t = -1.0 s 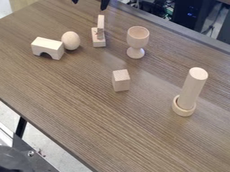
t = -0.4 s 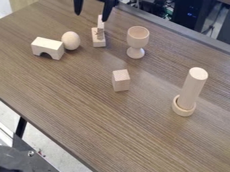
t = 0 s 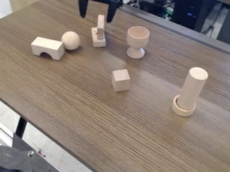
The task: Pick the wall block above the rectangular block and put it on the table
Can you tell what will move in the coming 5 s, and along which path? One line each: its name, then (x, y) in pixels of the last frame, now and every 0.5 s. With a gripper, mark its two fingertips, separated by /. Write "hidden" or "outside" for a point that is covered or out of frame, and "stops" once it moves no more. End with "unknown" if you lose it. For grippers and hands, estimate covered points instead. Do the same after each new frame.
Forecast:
thin wooden wall block: (101, 27) (101, 27) (101, 27) (100, 21) (98, 12) (102, 5) (129, 11) (159, 26) (175, 50) (177, 66) (175, 72)
black robot gripper: (83, 18)/(109, 22) (86, 22)/(109, 26) (90, 26)/(109, 30) (91, 22)/(107, 25) (91, 13)/(106, 15) (96, 6)/(109, 8) (122, 12)/(136, 15) (151, 30)/(165, 34) (168, 52)/(180, 57) (170, 67)/(182, 73) (164, 68)/(184, 76)

